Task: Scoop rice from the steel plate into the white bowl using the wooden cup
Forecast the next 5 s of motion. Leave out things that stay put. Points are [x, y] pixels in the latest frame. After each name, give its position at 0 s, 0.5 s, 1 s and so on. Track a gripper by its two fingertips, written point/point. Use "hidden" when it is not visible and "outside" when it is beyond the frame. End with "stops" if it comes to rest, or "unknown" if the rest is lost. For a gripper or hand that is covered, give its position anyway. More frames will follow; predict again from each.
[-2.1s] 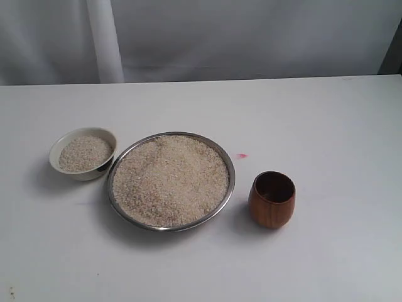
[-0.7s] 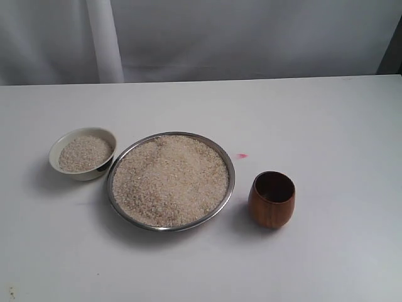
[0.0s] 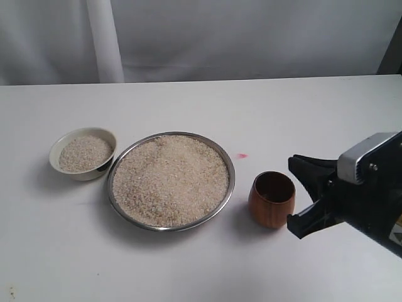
wooden cup: [272, 199] [272, 199] [272, 199] [272, 199] [272, 199] [271, 199] [269, 197] [268, 189] [265, 162] [261, 136] [254, 116]
robot's right gripper: [293, 162]/[293, 162] [298, 211]/[298, 211] [297, 224]/[305, 218] [277, 234]/[326, 199] [275, 219]/[325, 188] [250, 211]/[295, 184] [240, 207]/[282, 182] [245, 205]/[277, 186] [245, 205]/[276, 186] [258, 189]/[290, 164] [260, 129]/[266, 80]

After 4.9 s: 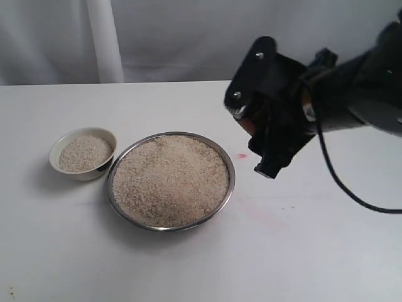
wooden cup: [258, 115] [238, 120] [218, 126] [197, 131] [191, 140] [186, 150] [181, 157] [179, 163] [176, 168] [173, 176] [166, 182]
steel plate of rice: [171, 181] [171, 181] [171, 181] [171, 181] [171, 181] [171, 181] [171, 181] [171, 182] [170, 182] [169, 186] [164, 190]
robot's right gripper: [257, 141]/[279, 97] [240, 118]/[222, 81] [226, 134]/[204, 103] [220, 138]/[197, 109] [220, 140]/[196, 113] [208, 156]/[183, 130] [205, 169]/[182, 139] [203, 176]/[182, 145] [196, 184]/[177, 151] [187, 196]/[174, 158] [168, 209]/[166, 169]

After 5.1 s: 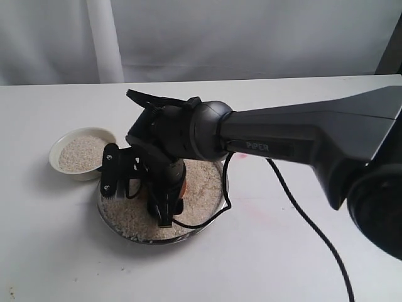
wooden cup: [164, 183] [155, 179] [153, 176] [155, 166] [152, 149] [119, 108] [100, 90] [101, 100] [97, 103] [89, 93] [82, 84]
robot's right gripper: [167, 209]/[167, 169] [156, 207]/[167, 170] [153, 206]/[167, 169] [154, 194]/[172, 160] [151, 176]/[172, 142] [112, 121]/[132, 83] [103, 117]/[108, 78] [115, 120]/[106, 83] [119, 105]/[100, 71] [112, 92]/[84, 61] [104, 84]/[70, 57]

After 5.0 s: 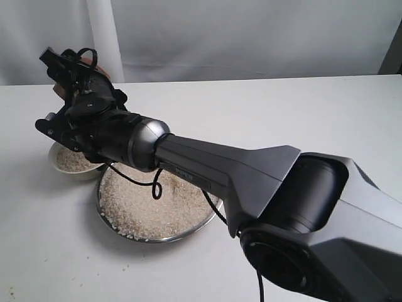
wooden cup: [82, 84] [86, 86] [121, 66] [146, 94] [172, 123] [184, 145] [176, 157] [167, 170] [158, 176] [150, 175] [146, 172]
robot's right gripper: [104, 84]/[70, 57] [108, 89]/[81, 58] [152, 85]/[147, 40] [222, 128]/[208, 90] [219, 146]/[199, 114] [205, 151]/[183, 121] [187, 172]/[164, 142] [180, 186]/[165, 152] [164, 194]/[161, 156] [155, 196]/[158, 158] [147, 197]/[155, 160]

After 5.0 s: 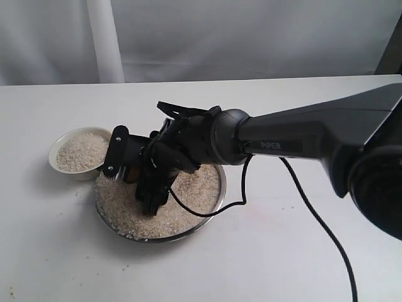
wooden cup: [146, 172] [155, 176] [144, 157] [124, 120] [101, 105] [103, 118] [99, 117] [92, 112] [85, 107] [84, 100] [99, 81]
robot's right gripper: [147, 197]/[155, 160] [148, 195]/[165, 159] [134, 176]/[158, 143] [124, 149]/[145, 114] [91, 111]/[100, 71] [120, 125]/[115, 88] [116, 125]/[101, 89] [117, 116]/[93, 84] [106, 106]/[76, 77] [105, 97]/[71, 72] [110, 95]/[114, 49]

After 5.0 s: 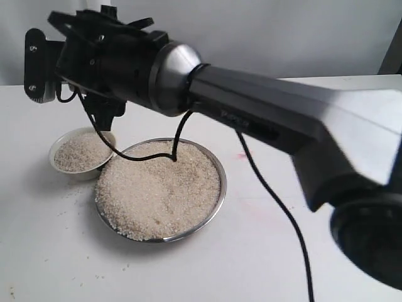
wooden cup: [99, 81] [179, 132] [188, 142] [174, 157] [159, 173] [152, 177] [148, 177] [149, 176] [152, 170] [135, 140] [92, 96]
robot's right gripper: [110, 95]/[114, 49] [194, 144]/[184, 104] [205, 147]/[183, 117] [184, 159]/[162, 128] [168, 183]/[152, 149] [154, 195]/[152, 156] [149, 195]/[153, 156] [149, 197]/[157, 158] [146, 189]/[157, 151] [142, 158]/[153, 119] [100, 111]/[105, 70]

